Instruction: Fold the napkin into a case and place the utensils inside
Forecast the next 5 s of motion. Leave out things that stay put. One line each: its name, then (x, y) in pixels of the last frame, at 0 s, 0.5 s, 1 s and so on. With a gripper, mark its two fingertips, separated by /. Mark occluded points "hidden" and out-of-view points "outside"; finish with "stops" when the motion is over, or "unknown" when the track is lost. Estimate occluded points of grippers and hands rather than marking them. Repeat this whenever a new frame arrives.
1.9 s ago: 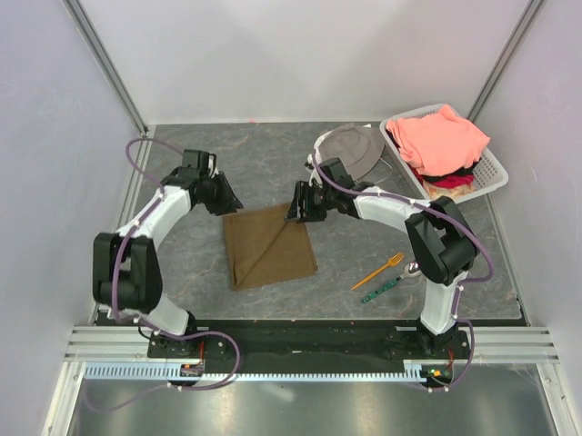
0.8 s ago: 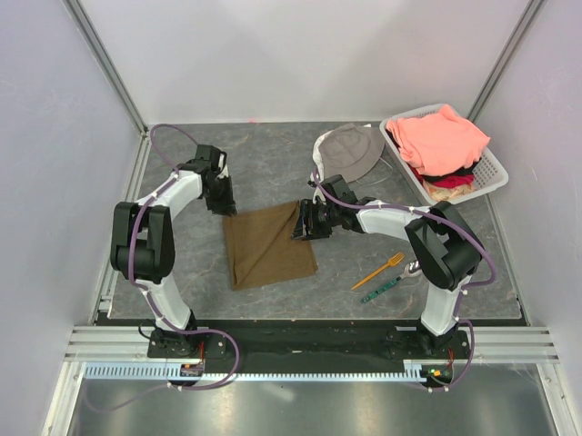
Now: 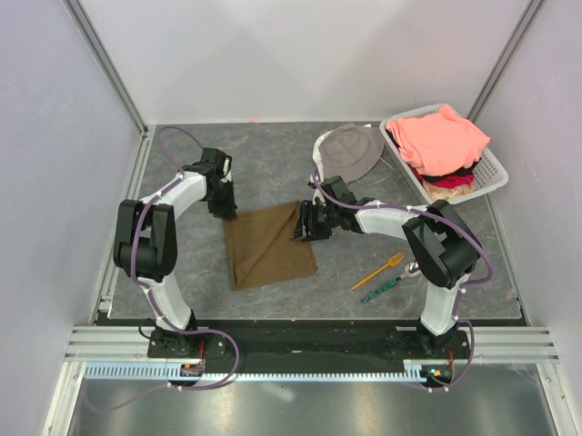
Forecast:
robot's left gripper: (231, 219)/(236, 218) (231, 220)/(231, 220) (229, 217)/(229, 217) (222, 208)/(230, 207) (245, 267)/(245, 267) (240, 270)/(240, 270) (236, 283)/(236, 283) (246, 281)/(246, 281) (246, 266)/(254, 261) (186, 212)/(191, 203) (184, 216)/(188, 207)
robot's right gripper: (292, 238)/(302, 239) (293, 239)/(302, 240) (289, 234)/(297, 234) (275, 213)/(282, 214) (276, 212)/(282, 213) (278, 213)/(284, 214) (277, 211)/(283, 212) (276, 202)/(282, 203) (278, 198)/(293, 196) (253, 260)/(264, 252) (243, 287)/(256, 275)

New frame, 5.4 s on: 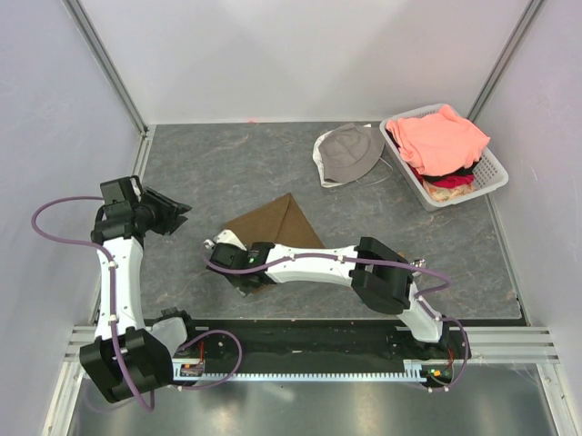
brown cloth napkin: (276, 243) (276, 243) (276, 243) (277, 239) (277, 236) (277, 235) (269, 233) (202, 231) (181, 238) (236, 251) (248, 247)
robot's left gripper: (185, 216)/(189, 208) (186, 218)/(190, 209) (195, 226)/(200, 215) (217, 240)/(223, 224) (227, 244)/(236, 229) (231, 241)/(240, 229) (234, 224)/(234, 224) (177, 197)/(177, 197) (217, 202)/(217, 202) (270, 217)/(270, 217) (273, 193)/(291, 188)
robot's right gripper: (246, 285)/(257, 275) (248, 287)/(256, 280) (252, 280)/(252, 280) (254, 267)/(254, 267) (256, 264)/(256, 264) (257, 262)/(257, 262) (253, 260)/(253, 260) (189, 261)/(189, 261) (221, 260)/(221, 260) (273, 268)/(273, 268) (292, 271)/(308, 269)

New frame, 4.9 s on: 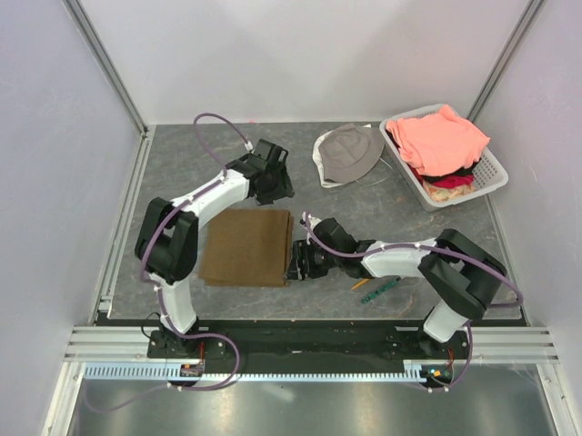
robot's left gripper: (274, 201)/(292, 195) (272, 237)/(285, 234) (285, 270)/(291, 269) (288, 274)/(292, 274) (283, 273)/(290, 273) (283, 277)/(287, 276) (285, 278)/(285, 278) (287, 276)/(287, 276) (292, 280)/(292, 280) (292, 279)/(294, 279) (291, 276)/(296, 276)
robot's right gripper: (285, 277)/(298, 275) (292, 235)/(307, 234) (292, 228)/(295, 228) (293, 226)/(293, 226) (293, 226)/(293, 226) (301, 240)/(305, 240) (293, 265)/(299, 265) (291, 273)/(293, 273) (292, 277)/(292, 277) (296, 255)/(302, 255) (285, 217)/(299, 218)

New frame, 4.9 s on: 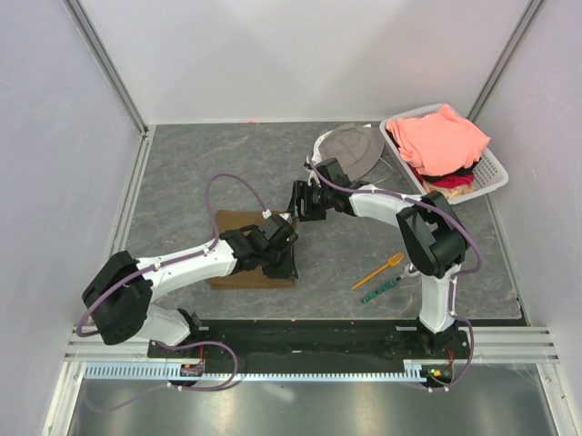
brown cloth napkin: (253, 250) (253, 250) (255, 246) (256, 245) (257, 246) (274, 250) (280, 251) (281, 252) (281, 252) (280, 254) (282, 246)
robot's left gripper: (292, 276)/(297, 276) (278, 260)/(283, 260) (241, 234)/(245, 232) (242, 233)/(250, 228) (242, 239)/(251, 234) (242, 239)/(251, 234) (204, 242)/(217, 227) (190, 242)/(198, 224) (186, 243)/(192, 224) (187, 244)/(193, 226) (209, 251)/(215, 233)
robot's right gripper: (286, 218)/(300, 219) (289, 219)/(293, 220) (287, 210)/(293, 210) (285, 221)/(300, 216) (288, 263)/(292, 262) (318, 259)/(323, 258) (265, 266)/(282, 256) (247, 299)/(259, 288) (250, 300)/(261, 291) (253, 296)/(253, 296) (258, 278)/(258, 278)

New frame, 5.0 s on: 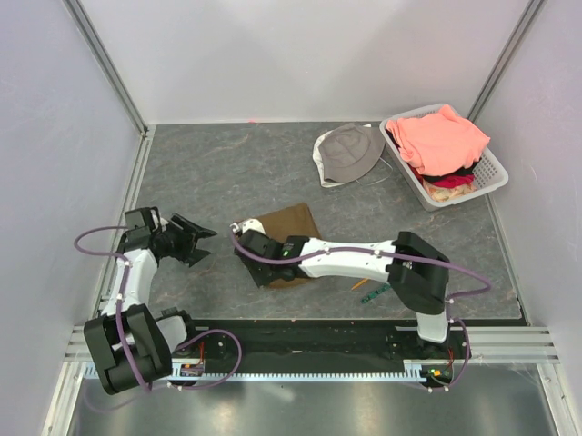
brown cloth napkin: (282, 246) (284, 247) (286, 245) (289, 244) (291, 246) (293, 245) (293, 245) (292, 249) (291, 253) (289, 258) (287, 258)
robot's left gripper: (209, 251)/(215, 233) (227, 250)/(235, 233) (232, 255)/(241, 239) (238, 246)/(244, 237) (240, 241)/(247, 231) (241, 247)/(250, 234) (245, 251)/(253, 238) (244, 236)/(244, 236) (249, 238)/(249, 238) (250, 240)/(250, 240) (248, 232)/(248, 232)
robot's right gripper: (258, 278)/(258, 278) (264, 271)/(264, 271) (264, 270)/(264, 270) (266, 266)/(266, 266) (270, 269)/(270, 269) (271, 264)/(271, 264) (270, 263)/(270, 263) (284, 276)/(284, 276) (292, 290)/(292, 290) (276, 301)/(276, 301) (266, 298)/(280, 292)

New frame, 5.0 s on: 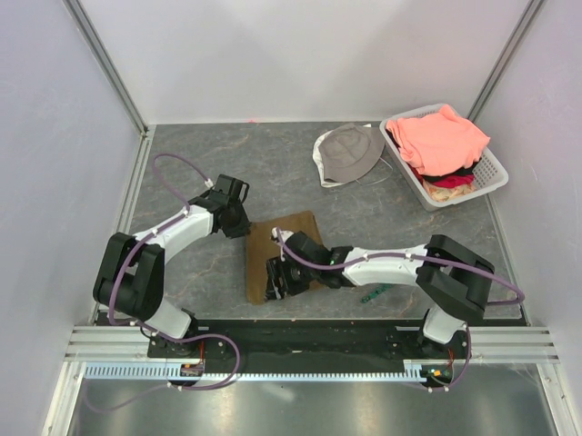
robot's left gripper: (248, 232)/(248, 232) (250, 234)/(250, 234) (251, 236)/(251, 236) (250, 238)/(250, 238) (250, 239)/(250, 239) (249, 241)/(249, 241) (246, 243)/(246, 243) (229, 246)/(229, 246) (238, 241)/(238, 241) (244, 243)/(244, 243) (255, 244)/(255, 244)
robot's right gripper: (266, 298)/(280, 292) (267, 236)/(267, 236) (260, 232)/(260, 232) (265, 228)/(278, 225) (258, 299)/(274, 284) (259, 309)/(269, 298) (260, 304)/(261, 303) (257, 304)/(257, 304) (276, 298)/(276, 298) (289, 297)/(289, 297) (289, 304)/(289, 304)

